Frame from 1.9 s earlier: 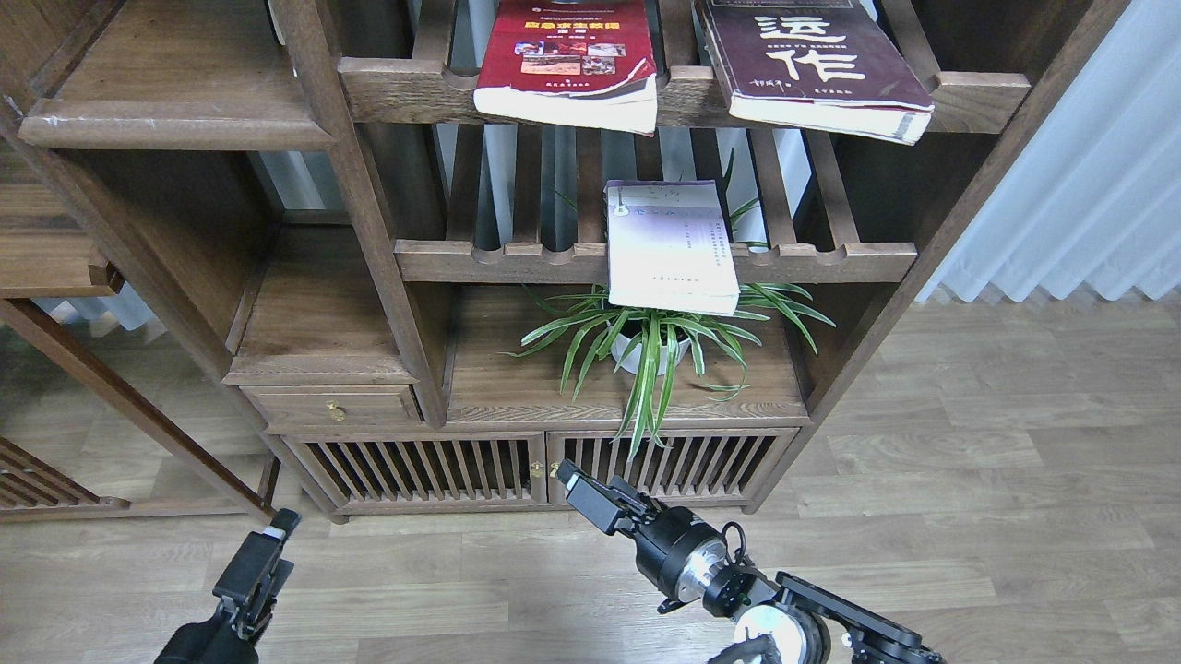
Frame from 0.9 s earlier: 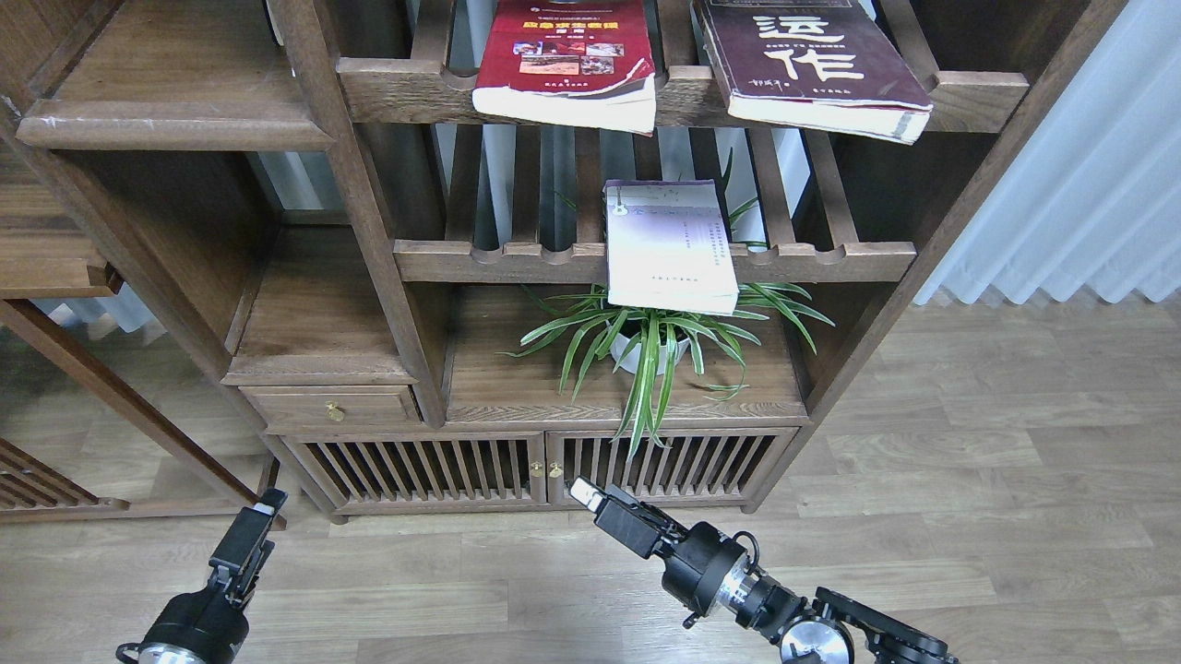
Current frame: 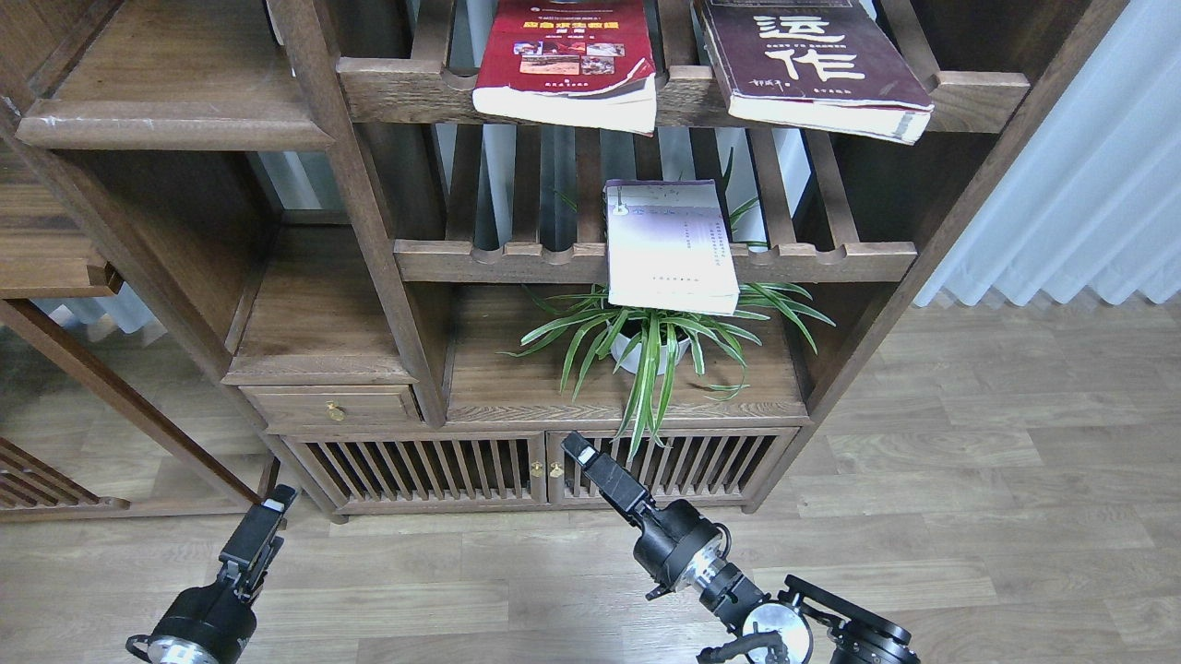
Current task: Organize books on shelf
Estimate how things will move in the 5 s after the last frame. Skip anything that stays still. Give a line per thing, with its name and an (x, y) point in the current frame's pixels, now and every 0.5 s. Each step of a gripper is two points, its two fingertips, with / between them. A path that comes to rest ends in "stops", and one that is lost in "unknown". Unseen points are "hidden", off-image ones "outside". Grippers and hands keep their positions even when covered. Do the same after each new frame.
white paperback book: (670, 245) (670, 245) (670, 245) (672, 243) (677, 237) (662, 262) (599, 349) (537, 436) (497, 485) (482, 495) (455, 499)
robot's left gripper: (264, 490)/(338, 523) (231, 494)/(307, 527) (230, 498)/(306, 531) (231, 500)/(306, 533) (231, 514)/(306, 546) (231, 517)/(306, 550) (245, 494)/(319, 529) (307, 476)/(384, 508) (364, 483)/(431, 512) (403, 483)/(450, 502) (435, 489)/(450, 495)
robot's right gripper: (611, 419)/(555, 476) (630, 393)/(572, 445) (690, 316)/(626, 355) (680, 277)/(650, 294) (676, 275)/(673, 276) (653, 294)/(653, 294) (585, 382)/(585, 382) (549, 483)/(548, 483) (523, 532)/(522, 533) (508, 536)/(507, 537) (499, 556)/(498, 557)

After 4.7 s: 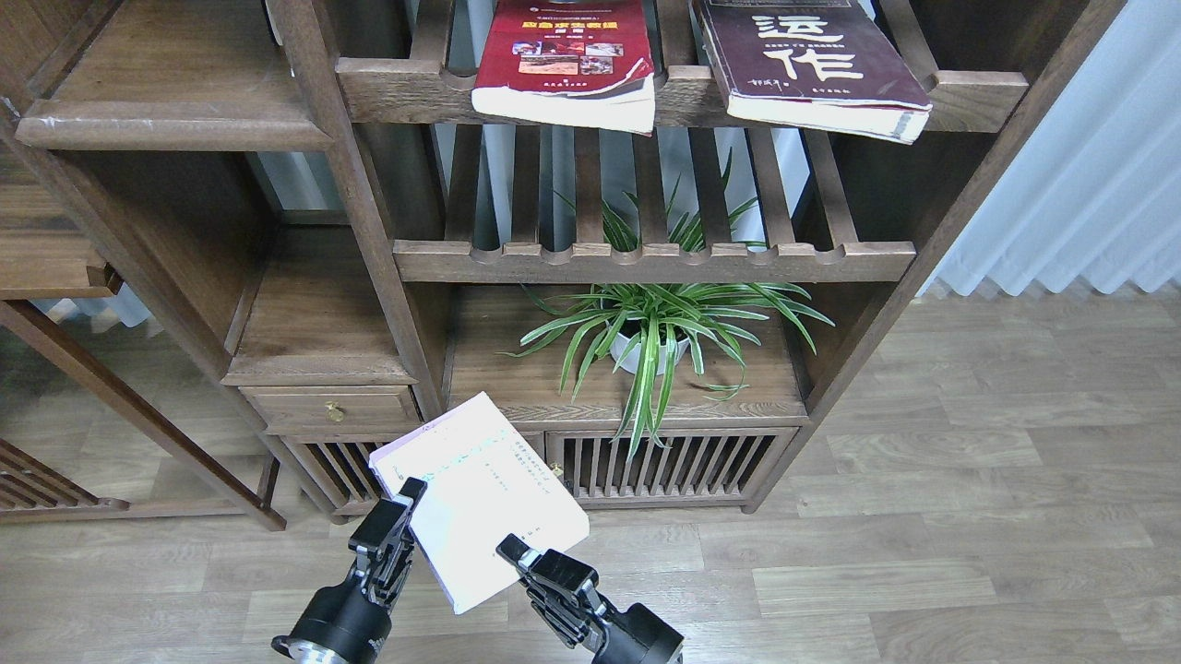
white paperback book: (478, 500) (430, 489) (370, 463) (287, 418) (145, 275) (29, 89) hidden hidden hidden hidden (142, 11)
robot's left gripper: (417, 487)/(458, 504) (441, 497)/(447, 500) (415, 488)/(421, 489) (262, 396)/(269, 398) (109, 239)/(119, 243) outside outside outside outside outside outside
robot's right gripper: (504, 542)/(503, 543) (499, 558)/(498, 559) (529, 533)/(477, 592) (544, 518)/(486, 582) (544, 523)/(487, 587) (570, 498)/(510, 558) (597, 475)/(534, 528) (610, 466)/(546, 514) (615, 462)/(551, 508) (622, 455)/(557, 500) (632, 440)/(566, 483)

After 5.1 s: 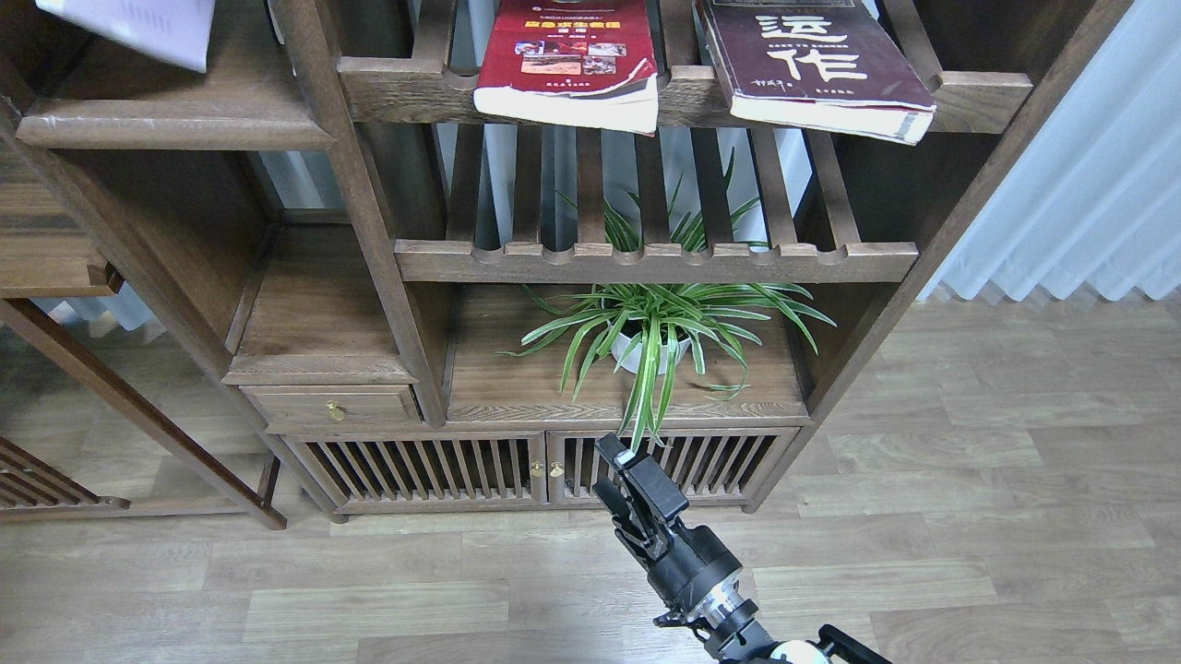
white paperback book: (133, 15) (209, 39) stops
maroon book with large white characters: (810, 57) (810, 57) (810, 57) (810, 57) (810, 57) (811, 56) (811, 53) (816, 29) (822, 54) (818, 153) (763, 242)
robot's left gripper: outside outside outside outside/(80, 35) (62, 41)/(136, 147) (15, 76)/(120, 167) outside/(107, 163) outside/(104, 156) (28, 120)/(140, 197) (171, 234)/(261, 294) (296, 313)/(375, 363)
robot's right gripper: (632, 437)/(566, 480) (630, 432)/(564, 476) (624, 391)/(557, 435) (655, 351)/(584, 388) (693, 250)/(616, 286) (765, 148)/(681, 191) (822, 59)/(738, 92) (820, 45)/(820, 45) (830, 82)/(830, 82) (808, 215)/(807, 215) (742, 310)/(742, 310)

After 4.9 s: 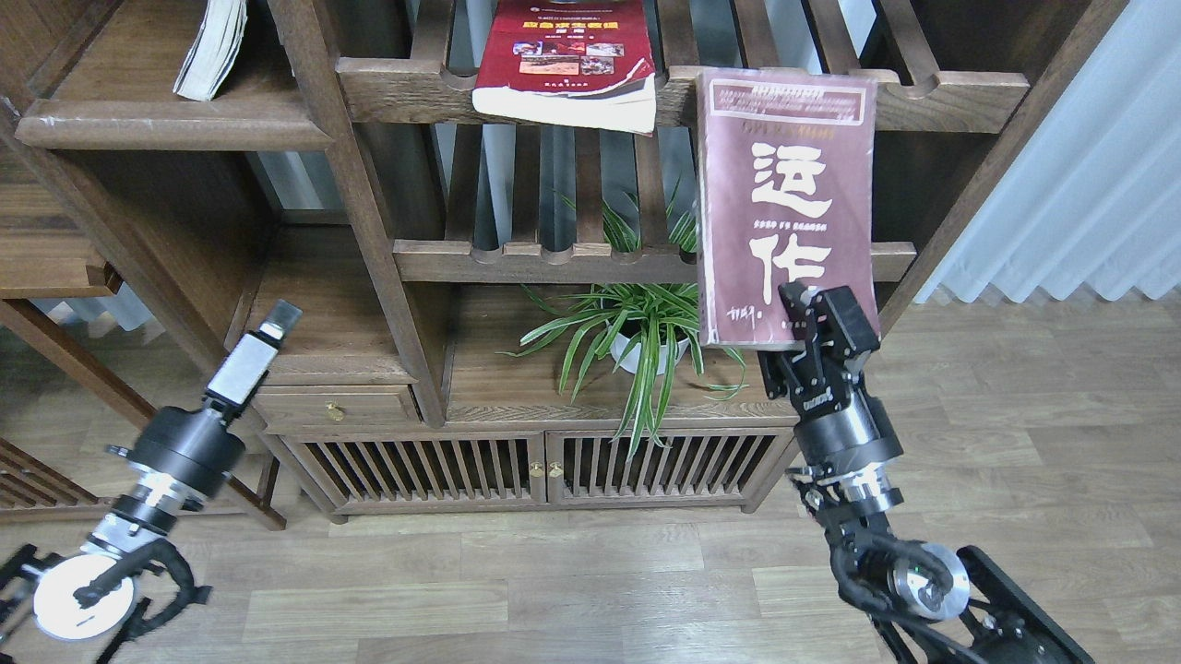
maroon book with large white characters: (786, 210) (669, 375) (620, 448) (572, 493) (558, 515) (551, 523) (373, 411) (103, 223) (25, 66) (54, 11) hidden
robot's left gripper: (271, 299)/(351, 351) (375, 360)/(452, 405) (447, 412)/(519, 459) (474, 446)/(537, 492) (520, 471)/(525, 474) (525, 487)/(527, 488) (351, 375)/(353, 376) (20, 172)/(23, 174) outside outside outside
robot's right gripper: (764, 285)/(764, 285) (684, 399)/(684, 399) (622, 489)/(622, 489) (590, 520)/(590, 520) (557, 554)/(557, 555) (593, 537)/(533, 605) (615, 521)/(555, 586) (627, 511)/(568, 572) (629, 504)/(571, 565) (648, 497)/(589, 556) (661, 498)/(602, 555)

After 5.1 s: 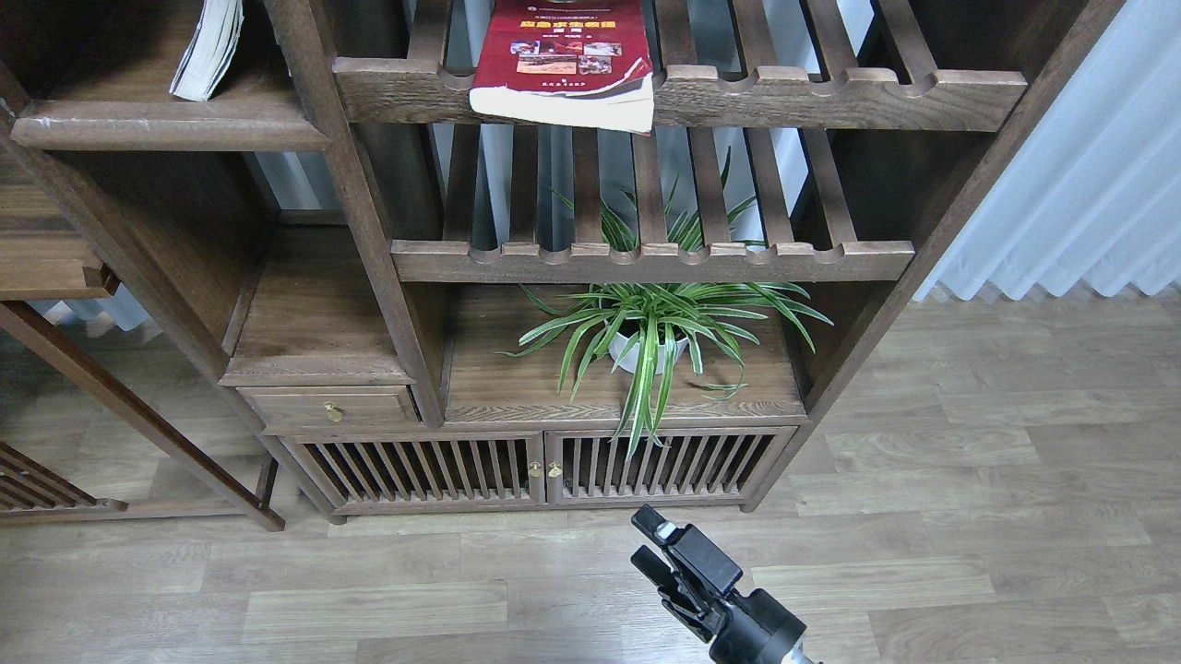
maroon book with large white characters: hidden (129, 7) (124, 50) stops
red book with cover photos: (567, 52) (567, 52) (567, 52) (567, 52) (567, 52) (567, 52) (567, 52) (566, 51) (562, 52) (571, 88) (612, 185)
robot's left gripper: outside outside outside outside outside/(120, 50) (174, 160)/(240, 245) (195, 238)/(264, 309) (205, 246)/(277, 320) (201, 239)/(275, 314) (208, 237)/(285, 309) (290, 277)/(370, 334)
robot's right gripper: (663, 499)/(604, 557) (696, 519)/(638, 575) (701, 520)/(643, 577) (705, 499)/(647, 554) (700, 474)/(641, 528) (655, 335)/(589, 392) (577, 167)/(498, 234) (590, 82)/(509, 138) (619, 62)/(615, 63) (613, 90)/(609, 92) (680, 215)/(676, 217)

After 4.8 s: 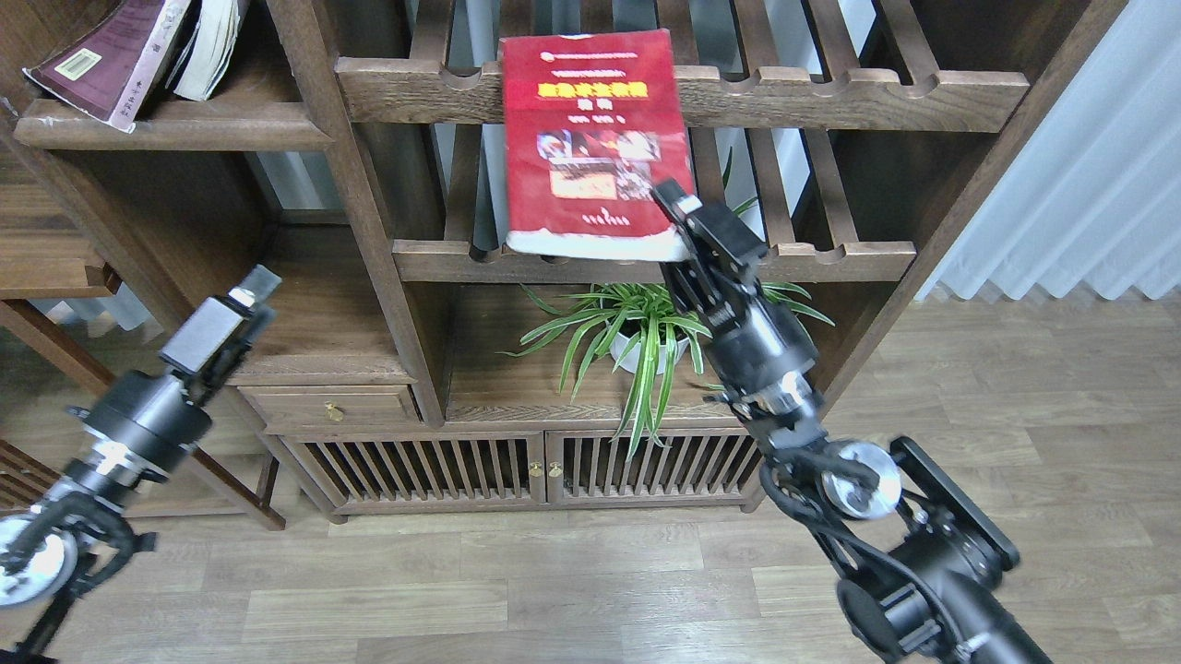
red book with cover photos: (596, 144) (647, 276) (598, 368) (549, 440) (527, 456) (514, 429) (316, 265) (119, 102) (41, 9) hidden hidden
robot's left gripper: (251, 258)/(332, 320) (366, 327)/(443, 377) (421, 349)/(495, 395) (465, 397)/(532, 443) (513, 427)/(517, 430) (504, 407)/(508, 410) (309, 289)/(312, 291) outside outside outside outside
robot's right gripper: (655, 182)/(652, 183) (701, 305)/(697, 307) (643, 416)/(640, 418) (608, 447)/(605, 449) (576, 465)/(572, 468) (612, 451)/(549, 513) (635, 455)/(573, 513) (638, 456)/(578, 514) (642, 458)/(582, 516) (651, 461)/(591, 519) (658, 456)/(598, 512)

